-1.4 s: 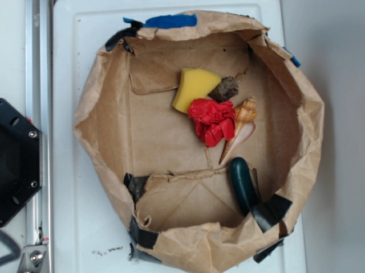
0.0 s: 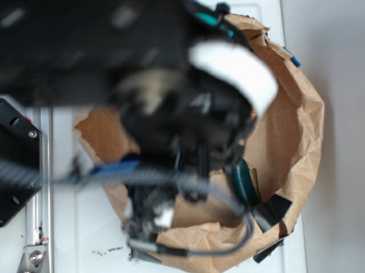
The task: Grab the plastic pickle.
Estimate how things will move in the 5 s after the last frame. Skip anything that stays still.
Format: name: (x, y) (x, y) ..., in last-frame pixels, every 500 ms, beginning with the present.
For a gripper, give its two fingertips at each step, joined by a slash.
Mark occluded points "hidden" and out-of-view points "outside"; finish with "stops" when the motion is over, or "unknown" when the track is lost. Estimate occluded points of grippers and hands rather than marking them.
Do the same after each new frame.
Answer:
black robot gripper: (163, 145)/(220, 111) (176, 143)/(233, 113) (189, 140)/(246, 116) (198, 133)/(251, 117) (202, 150)/(257, 130) (204, 161)/(259, 139) (205, 165)/(259, 142) (211, 173)/(261, 153) (217, 181)/(263, 165) (222, 189)/(265, 176) (232, 194)/(255, 187)

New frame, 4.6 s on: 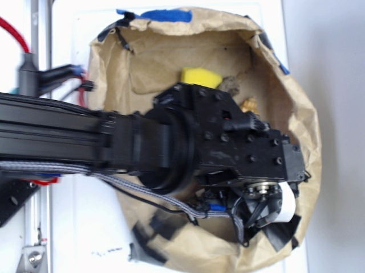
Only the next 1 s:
black robot gripper: (224, 191)/(265, 178) (232, 195)/(255, 188) (221, 180)/(245, 173)

